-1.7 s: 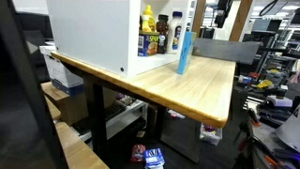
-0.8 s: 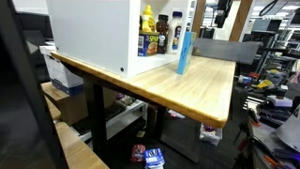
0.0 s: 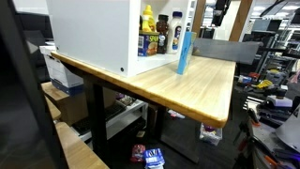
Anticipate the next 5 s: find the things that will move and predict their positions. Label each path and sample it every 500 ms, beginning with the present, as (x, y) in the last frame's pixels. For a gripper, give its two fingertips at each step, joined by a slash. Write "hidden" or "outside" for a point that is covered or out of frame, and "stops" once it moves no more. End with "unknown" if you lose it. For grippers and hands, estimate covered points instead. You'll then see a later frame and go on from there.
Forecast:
gripper: (218, 26)/(215, 25) (217, 24)/(214, 25) (211, 21)/(207, 20) (206, 20)/(201, 16) (199, 26)/(195, 22) (198, 32)/(193, 31) (197, 33)/(191, 34) (197, 31)/(190, 31) (197, 29)/(190, 29) (196, 32)/(189, 33) (195, 36)/(188, 38)

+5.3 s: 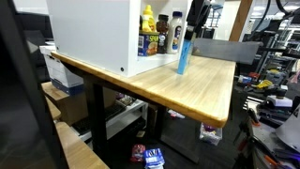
light blue box: (187, 53) (187, 53) (187, 53) (187, 53) (186, 50) (180, 40) (169, 32) (163, 34) stops
gripper: (195, 38)/(188, 40) (194, 41)/(187, 44) (192, 44)/(186, 48) (190, 47)/(185, 51) (190, 47)/(185, 51) (185, 30)/(179, 33) (173, 26)/(165, 28) (166, 30)/(158, 31) stops

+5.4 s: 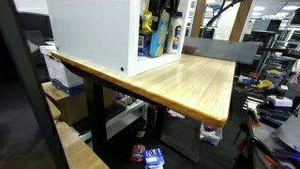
gripper: (165, 29)/(155, 30) (164, 31)/(154, 32) (164, 33)/(154, 34) (165, 33)/(154, 34) (165, 32)/(154, 34) (165, 32)/(154, 34) (164, 32)/(153, 34) (164, 32)/(153, 34) (164, 31)/(151, 33) stops

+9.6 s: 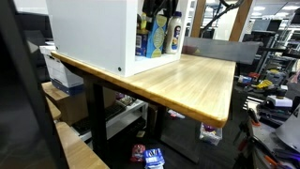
gripper: (163, 29)/(149, 30) (164, 28)/(150, 30) (166, 28)/(151, 30) (169, 28)/(155, 31) (174, 27)/(161, 30) (183, 23)/(173, 26) (195, 13)/(189, 16) (202, 13)/(199, 17) (206, 17)/(201, 20) (211, 22)/(205, 26) (215, 28)/(209, 32)

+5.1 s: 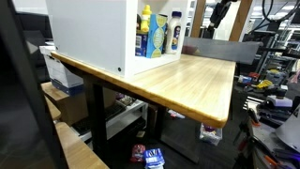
gripper: (215, 28)/(209, 32) (215, 27)/(209, 31) (219, 29)/(213, 33) (224, 35)/(219, 38) (225, 37)/(219, 40) (226, 33)/(221, 34) (227, 31)/(222, 30) (227, 29)/(221, 27) (227, 28)/(218, 24) (224, 25)/(212, 21) (222, 24)/(208, 19)

